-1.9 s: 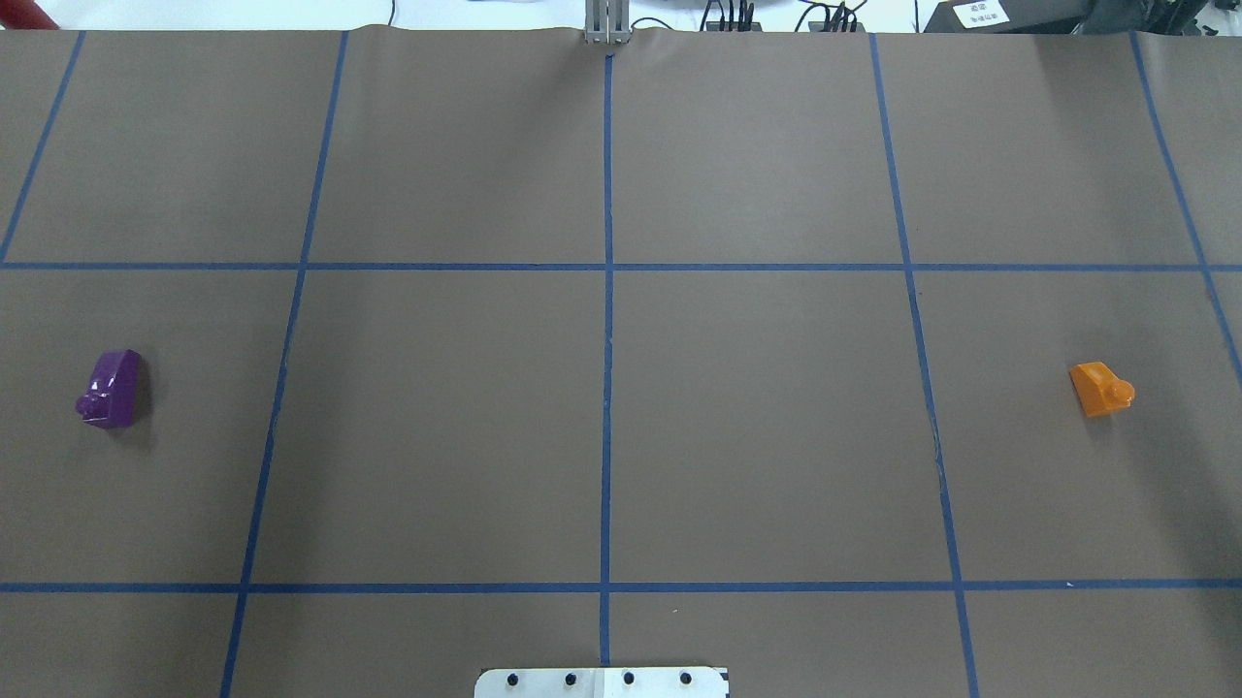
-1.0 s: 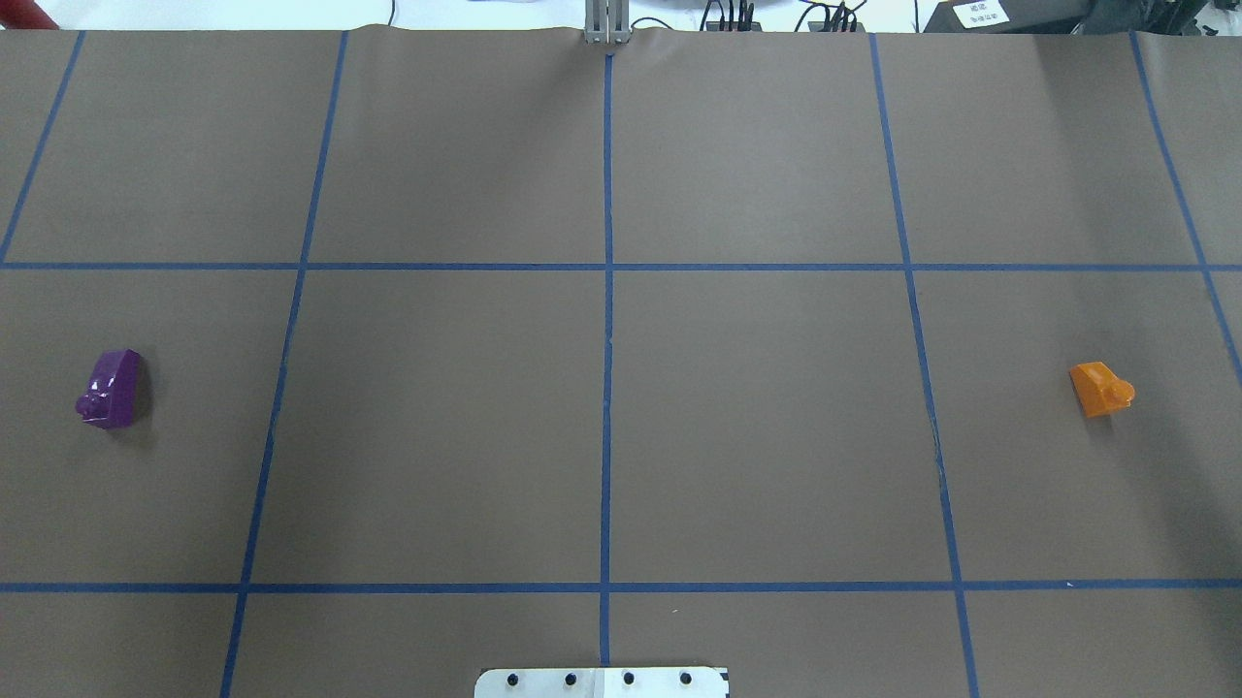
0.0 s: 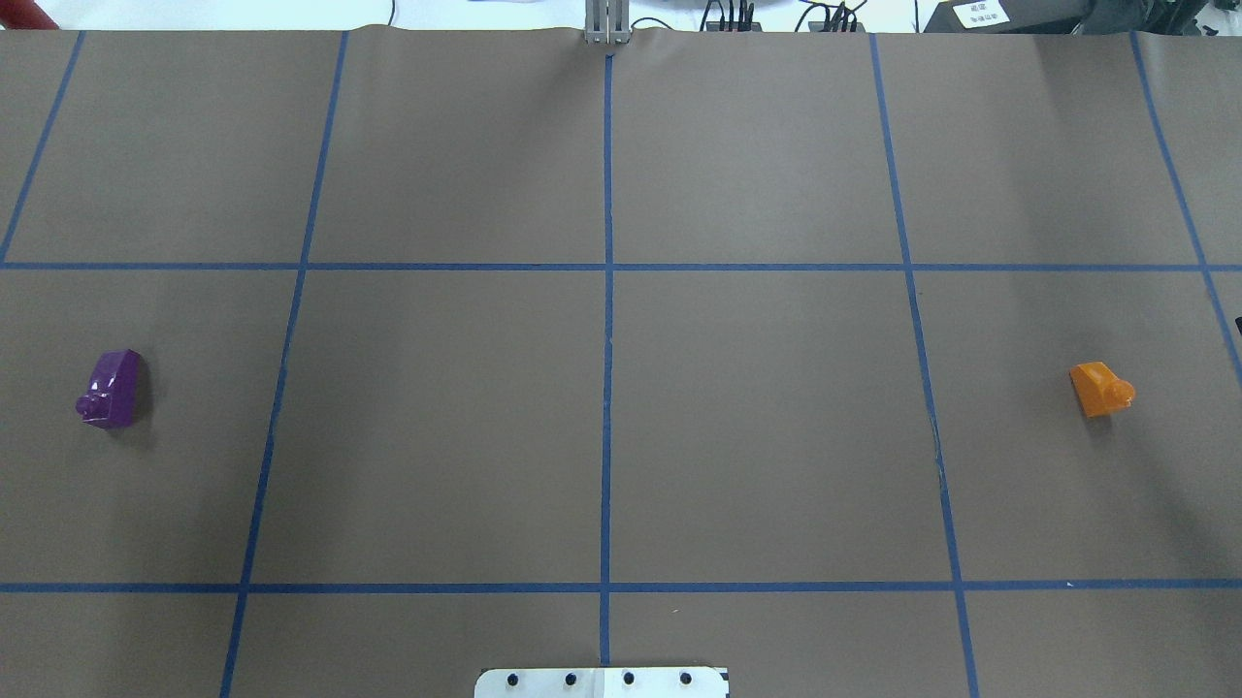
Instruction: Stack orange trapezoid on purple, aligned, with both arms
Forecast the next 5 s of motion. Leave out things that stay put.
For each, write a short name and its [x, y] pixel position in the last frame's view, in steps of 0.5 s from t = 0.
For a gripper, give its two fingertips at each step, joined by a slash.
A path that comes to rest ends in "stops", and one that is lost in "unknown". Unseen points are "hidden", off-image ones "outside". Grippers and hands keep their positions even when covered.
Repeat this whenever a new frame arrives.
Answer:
purple trapezoid block: [111, 388] [111, 388] [111, 388] [116, 385] [161, 366] [318, 325] [482, 335] [588, 357] [599, 368] stops
robot's left gripper: outside outside/[66, 368] [56, 389]/[128, 385] [94, 396]/[127, 394] [140, 373]/[167, 372] [315, 327]/[342, 329] [498, 339]/[526, 344] [584, 366]/[611, 370] [590, 380]/[616, 383] [584, 383]/[619, 387] [564, 369]/[636, 377]

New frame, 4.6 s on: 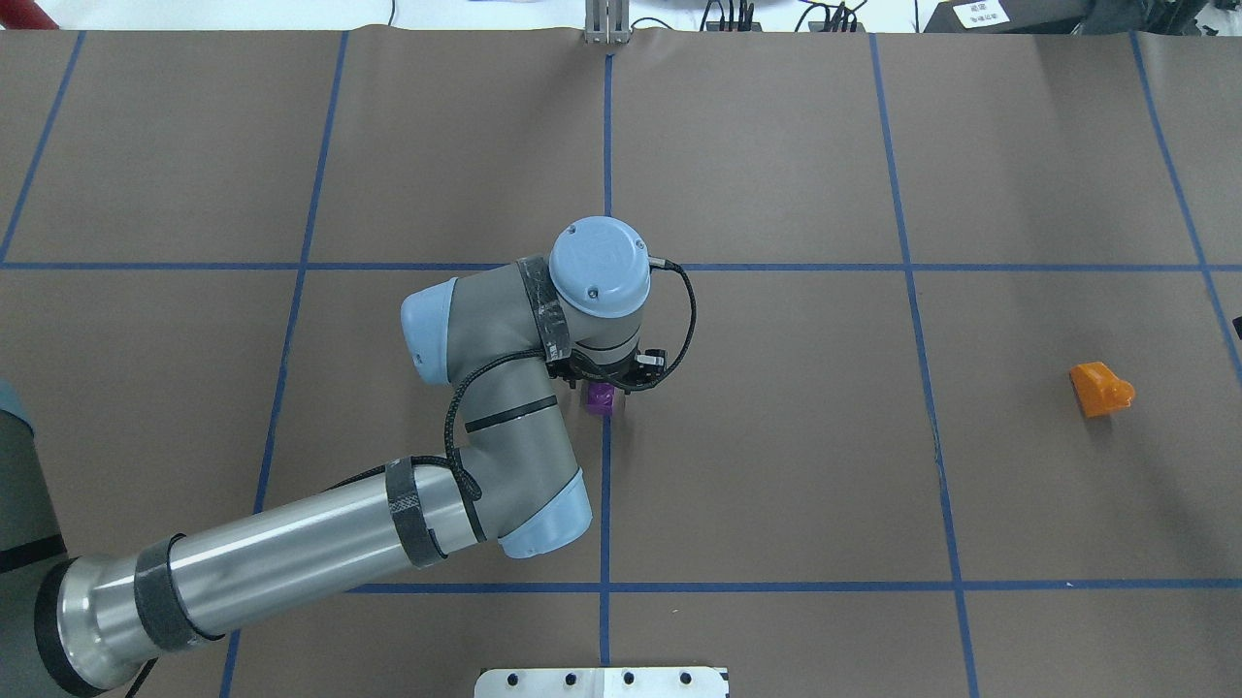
orange trapezoid block: [1100, 390] [1100, 390] [1100, 390] [1100, 390] [1100, 390] [1099, 390] [1093, 390] [1083, 383] [1013, 348] [859, 330] [696, 342]
robot's left gripper: [579, 382]/[623, 387] [554, 359]/[627, 368] [359, 319]/[436, 348] [186, 281]/[250, 329] [172, 283]/[233, 331] [177, 286]/[241, 331] [178, 286]/[243, 330] [153, 295]/[222, 335] outside/[45, 288] outside outside
robot's right gripper: [1230, 336]/outside [1227, 339]/outside [1183, 353]/outside [1113, 373]/[1186, 365] [1081, 386]/[1149, 380] [1074, 395]/[1127, 390] [1078, 400]/[1103, 398] [1060, 391]/[1085, 389] [993, 353]/[1018, 355] [848, 331]/[875, 337] [666, 343]/[694, 352]

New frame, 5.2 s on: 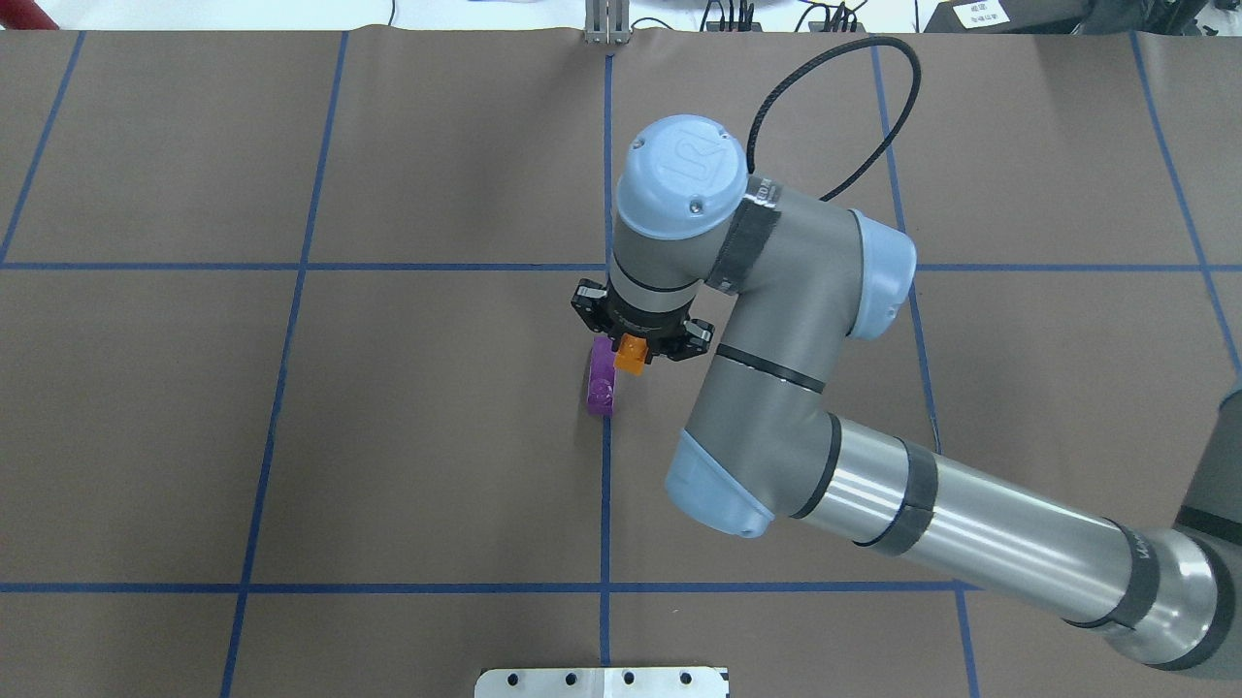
orange trapezoid block: [633, 347] [601, 359] [598, 371] [600, 375] [602, 377] [602, 380] stops
robot's right gripper: [619, 344]/[646, 354] [582, 359]/[609, 369] [580, 368]/[607, 378] [583, 372]/[609, 381] [583, 373]/[610, 383] [584, 377]/[610, 386] [584, 387]/[610, 396] [581, 387]/[617, 398] [565, 358]/[637, 380] [604, 297]/[679, 317] [791, 234]/[872, 242]

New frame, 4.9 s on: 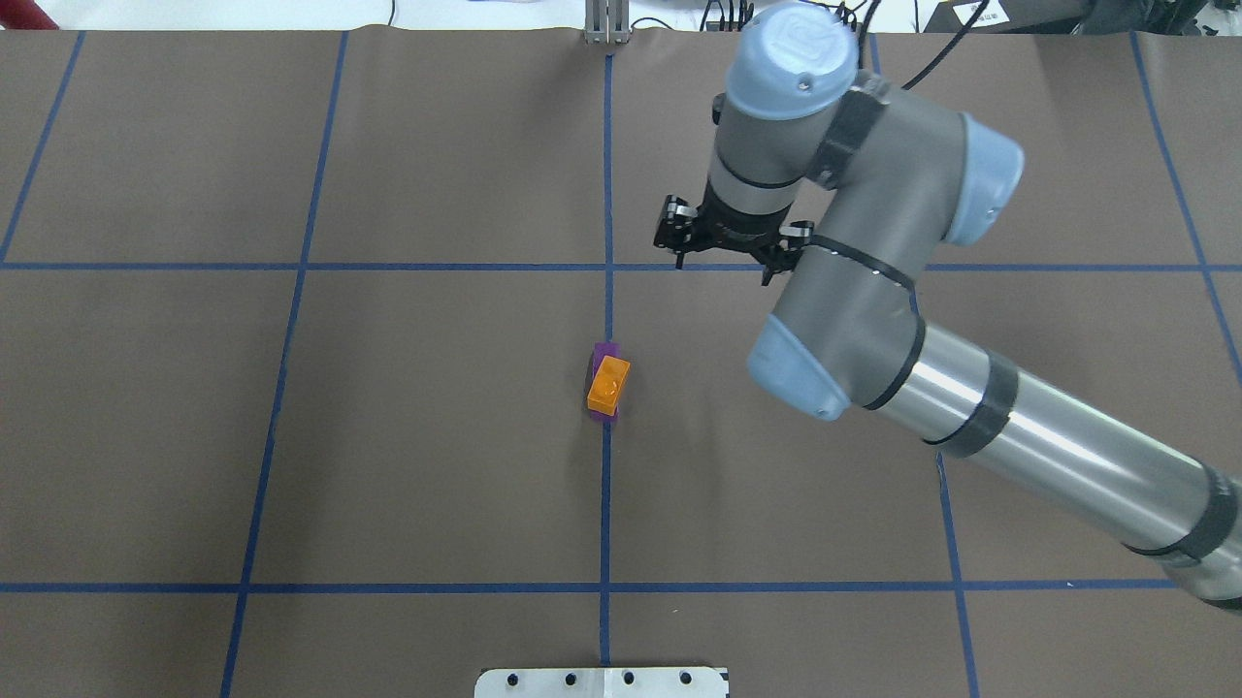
robot's right gripper: [752, 243]/[832, 254] [1007, 205]/[1088, 199] outside outside outside outside outside outside outside stops

